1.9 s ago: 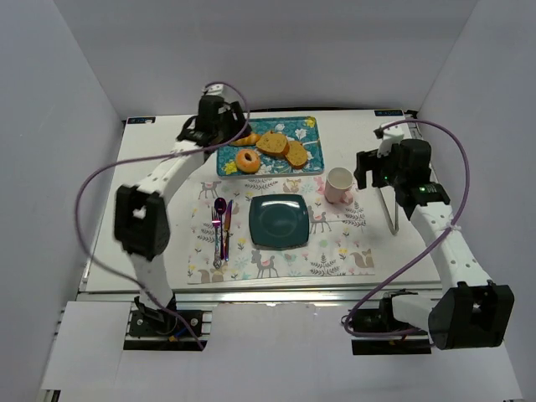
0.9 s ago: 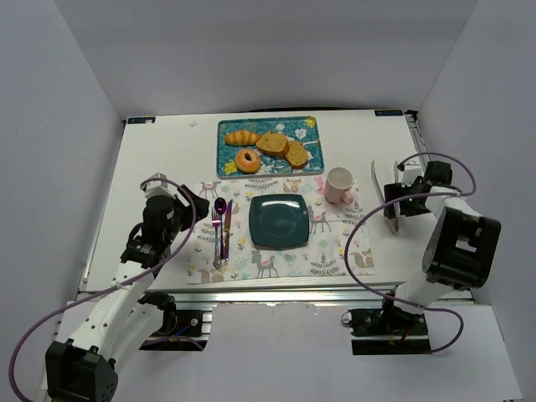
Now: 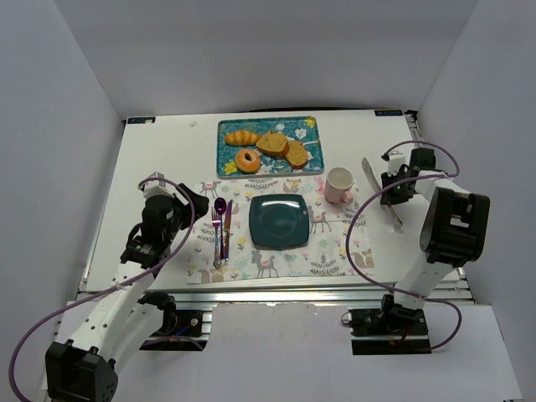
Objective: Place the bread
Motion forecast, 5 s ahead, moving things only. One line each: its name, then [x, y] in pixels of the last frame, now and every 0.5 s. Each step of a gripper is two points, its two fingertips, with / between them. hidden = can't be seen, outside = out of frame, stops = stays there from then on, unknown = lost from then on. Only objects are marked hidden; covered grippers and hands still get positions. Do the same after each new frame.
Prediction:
metal tongs: [386, 193] [330, 156] [291, 147] [276, 157] [272, 163] [269, 163] [268, 161] [267, 160] [268, 162] stops
robot's right gripper: [383, 202]/[386, 201] [345, 136]/[352, 130] [290, 161]/[292, 155] [278, 166]/[282, 160] [273, 172]/[279, 165] [272, 171]/[278, 164] [270, 169]/[276, 162] [269, 167]/[276, 160] [269, 169]/[276, 161] [269, 172]/[276, 164] [270, 173]/[276, 166]

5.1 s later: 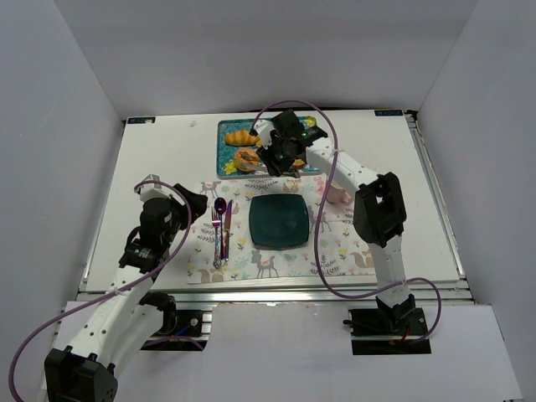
robot's right gripper: [270, 174]/[276, 167] [271, 174]/[275, 171] [276, 162]/[278, 160] [279, 167]/[281, 165] stops

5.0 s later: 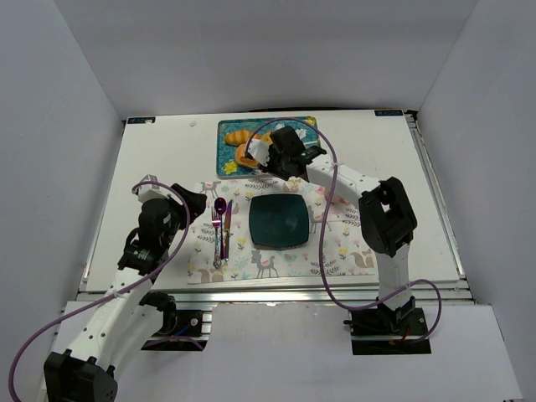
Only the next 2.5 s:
bagel: [247, 156] [260, 172] [273, 217] stops
metal tongs: [276, 167] [294, 182] [306, 223] [306, 217] [368, 158] [389, 186]
robot's left gripper: [188, 207]/[204, 195] [188, 207]/[204, 195] [191, 208]/[207, 196] [190, 206]/[205, 194] [208, 199]/[208, 199] [208, 198]/[215, 194]
robot's right gripper: [277, 172]/[280, 165] [304, 190]/[307, 183] [319, 232]/[321, 221] [318, 228]/[321, 215] [368, 151]/[370, 151] [386, 195]/[390, 195]

